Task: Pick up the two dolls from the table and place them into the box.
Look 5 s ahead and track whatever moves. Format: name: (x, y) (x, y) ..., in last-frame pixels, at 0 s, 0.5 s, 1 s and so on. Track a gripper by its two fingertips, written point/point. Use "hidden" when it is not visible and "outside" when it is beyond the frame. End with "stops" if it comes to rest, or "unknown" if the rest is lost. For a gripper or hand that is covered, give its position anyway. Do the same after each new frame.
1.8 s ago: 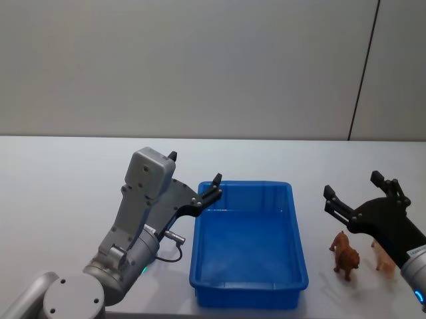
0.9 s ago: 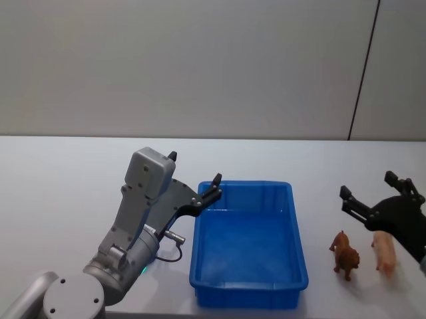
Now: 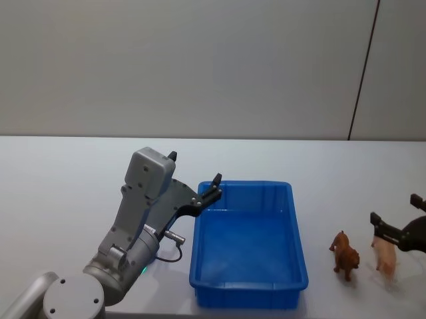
pink toy pig: (384, 252) (384, 252) (383, 250) (381, 248) (380, 247) (376, 243) (379, 219) (358, 172) (311, 206) (264, 239) (253, 246)
robot's right gripper: (371, 218)/(408, 200) (375, 242)/(411, 222) (375, 259)/(409, 239) (368, 267)/(402, 248) (364, 269)/(392, 255) (373, 261)/(386, 256) (375, 235)/(388, 230) (353, 192)/(366, 186) (303, 187)/(315, 179) (270, 212)/(287, 197) (268, 216)/(299, 190)

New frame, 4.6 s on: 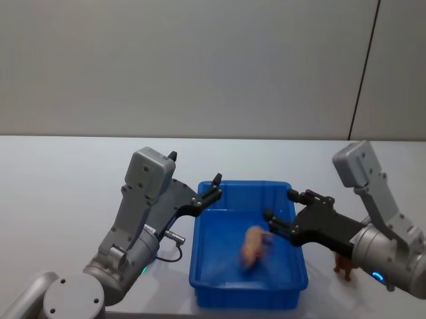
brown toy lion: (345, 256) (345, 256) (345, 256) (345, 256) (345, 256) (345, 256) (345, 254) (346, 240) (339, 216) (303, 235) (267, 253)
robot's right gripper: (265, 217)/(286, 199) (273, 212)/(306, 188) (309, 216)/(343, 194) (330, 243)/(362, 220) (333, 263)/(365, 239) (331, 269)/(363, 247) (333, 268)/(353, 255) (339, 254)/(354, 245) (335, 220)/(351, 211) (299, 206)/(315, 196) (274, 222)/(291, 209)

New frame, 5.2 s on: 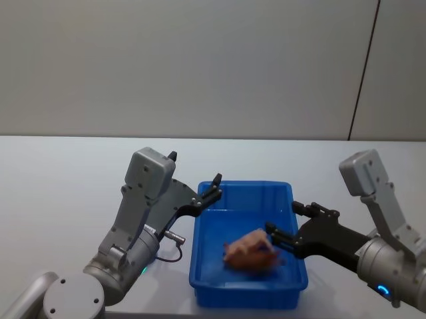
brown toy lion: (252, 261) (246, 265) (239, 269) (235, 272) stops
round blue toy: (144, 250) (144, 250) (144, 250) (144, 250) (144, 250) (144, 250) (144, 250) (144, 250) (144, 249) (144, 242) (144, 226)
robot's left gripper: (172, 154)/(215, 175) (172, 154)/(215, 175) (172, 154)/(215, 175) (161, 161)/(204, 181) (132, 191)/(175, 209) (120, 217)/(160, 234) (117, 227)/(154, 244) (118, 230)/(153, 247) (127, 232)/(156, 250) (142, 234)/(159, 246) (141, 217)/(155, 228)
robot's right gripper: (268, 228)/(291, 211) (282, 222)/(315, 198) (310, 214)/(343, 192) (321, 212)/(353, 190) (324, 211)/(356, 189) stops

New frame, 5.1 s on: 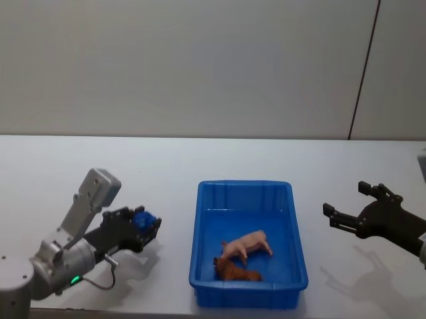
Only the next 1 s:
round blue toy: (144, 223) (173, 189) (210, 201)
robot's left gripper: (141, 209)/(155, 220) (171, 172)/(182, 182) (208, 153)/(225, 169)

